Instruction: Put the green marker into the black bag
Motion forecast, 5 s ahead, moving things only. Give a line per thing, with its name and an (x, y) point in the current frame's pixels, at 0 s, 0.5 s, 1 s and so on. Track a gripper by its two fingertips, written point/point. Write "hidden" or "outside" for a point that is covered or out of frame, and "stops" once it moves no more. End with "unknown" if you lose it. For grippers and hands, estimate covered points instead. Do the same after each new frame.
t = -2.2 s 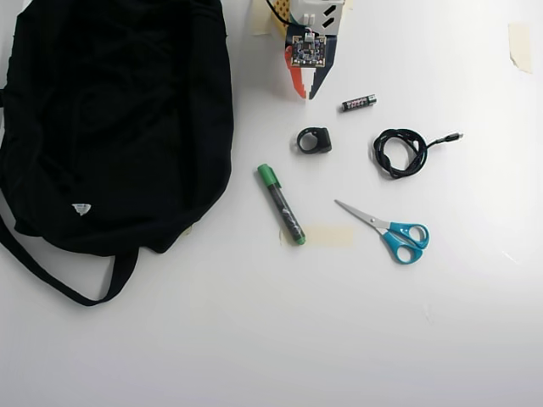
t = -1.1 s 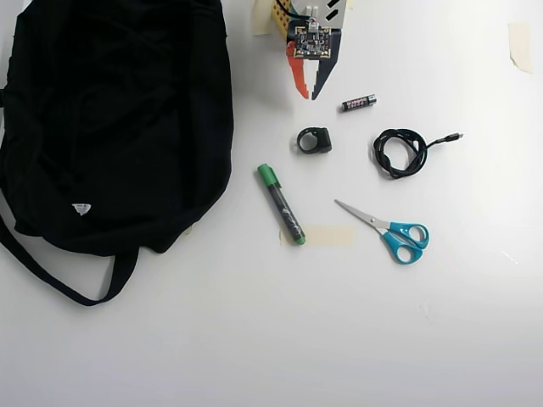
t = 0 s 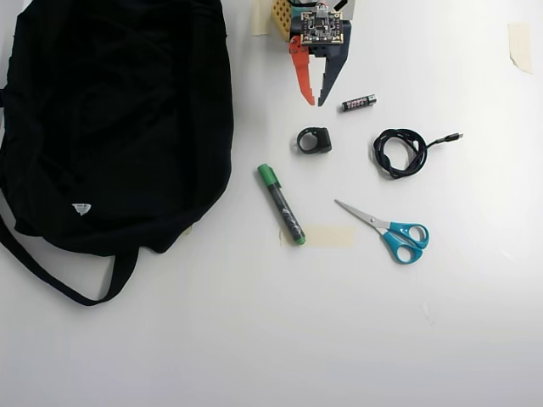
gripper: (319, 110)/(318, 110) (323, 119)/(323, 119) (326, 127)/(326, 127) (328, 140)/(328, 140) (331, 157)/(331, 157) (334, 173)/(333, 173) (337, 195)/(336, 195) (339, 210)/(339, 210) (342, 226)/(342, 226) (344, 234)/(343, 234) (345, 239)/(345, 239)

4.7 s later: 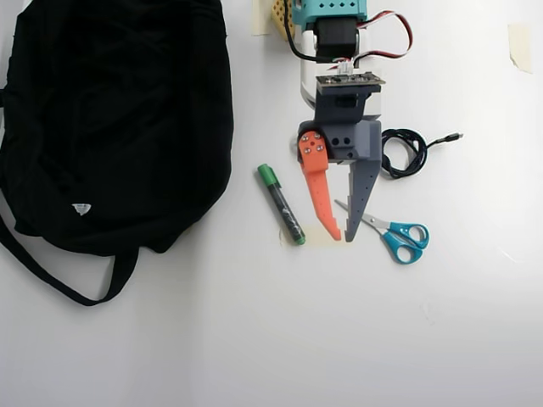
gripper: (344, 239)/(343, 239) (344, 244)/(344, 244) (345, 246)/(345, 246) (345, 246)/(345, 246) (345, 246)/(345, 246) (341, 245)/(341, 245) (337, 241)/(337, 241) (334, 235)/(334, 235) (332, 228)/(332, 228) (321, 221)/(321, 221) (320, 211)/(320, 211)

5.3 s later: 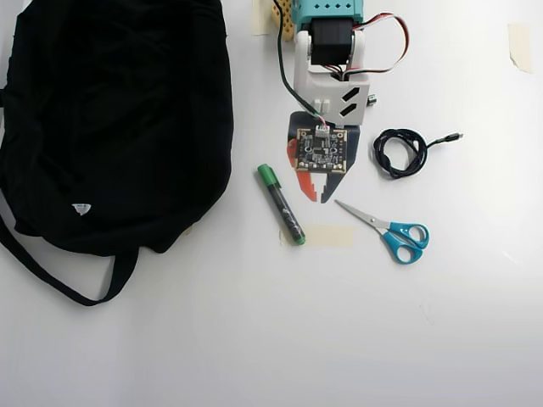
gripper: (321, 210)/(321, 210) (320, 202)/(320, 202) (321, 196)/(321, 196) (321, 193)/(321, 193) (321, 192)/(321, 192) (321, 192)/(321, 192) (321, 192)/(321, 192) (321, 192)/(321, 192) (321, 192)/(321, 192) (321, 191)/(320, 191) (319, 187)/(319, 187)

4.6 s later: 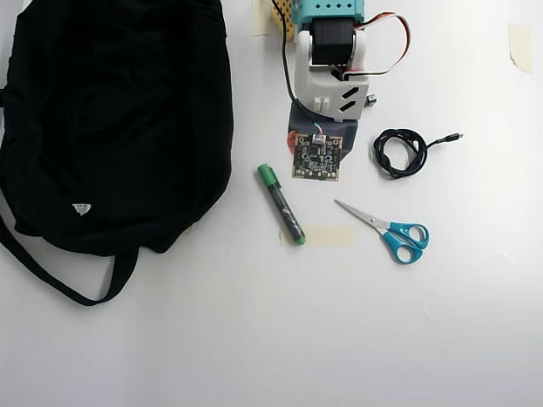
gripper: (320, 189)/(320, 189) (319, 185)/(319, 185) (304, 181)/(303, 181) (294, 178)/(294, 178) (283, 175)/(283, 175) (274, 175)/(274, 175) (273, 176)/(273, 176) (268, 183)/(268, 183) (264, 188)/(264, 188) stops

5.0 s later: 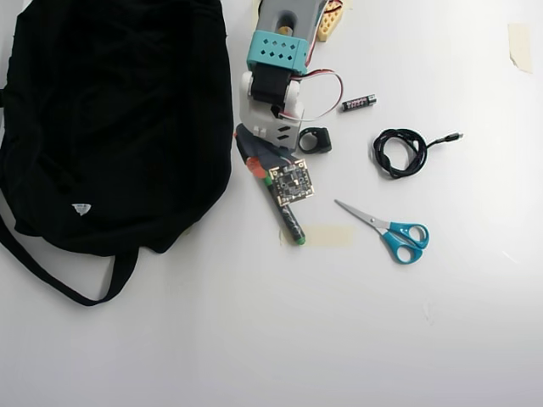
gripper: (266, 189)/(266, 189) (277, 191)/(277, 191) (277, 191)/(277, 191) (270, 191)/(261, 198) (274, 190)/(259, 203) (285, 189)/(269, 204) (294, 183)/(275, 200) (294, 189)/(276, 207) (293, 191)/(276, 210) (293, 192)/(272, 213) (294, 194)/(273, 216)

